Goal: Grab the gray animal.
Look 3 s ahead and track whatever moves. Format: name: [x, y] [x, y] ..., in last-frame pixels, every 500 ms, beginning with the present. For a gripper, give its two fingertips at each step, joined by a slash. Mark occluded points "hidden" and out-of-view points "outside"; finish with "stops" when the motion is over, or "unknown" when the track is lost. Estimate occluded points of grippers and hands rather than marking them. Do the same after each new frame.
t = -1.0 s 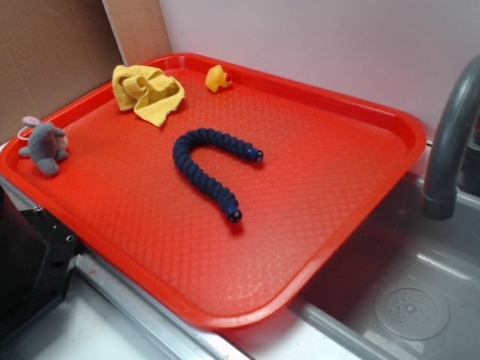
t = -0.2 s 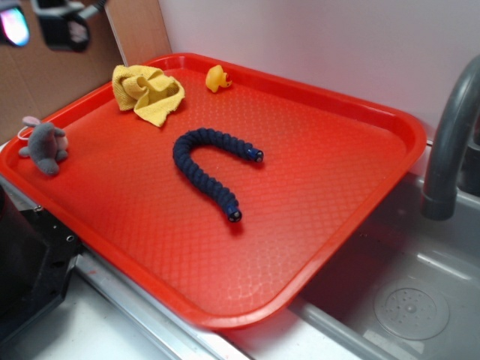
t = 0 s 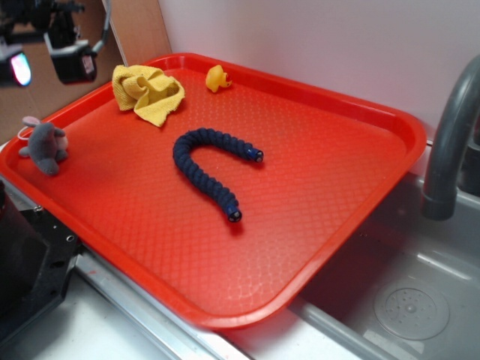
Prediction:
gray plush mouse: [44, 146] [44, 146] [44, 146] [44, 133] [51, 85] [69, 41] [87, 29]
robot's right gripper: [26, 85]/[81, 82] [3, 134]/[59, 112] [27, 145]/[79, 130] [40, 155]/[83, 148] [53, 87]/[91, 83] [110, 35]/[144, 45] [107, 29]/[138, 44]

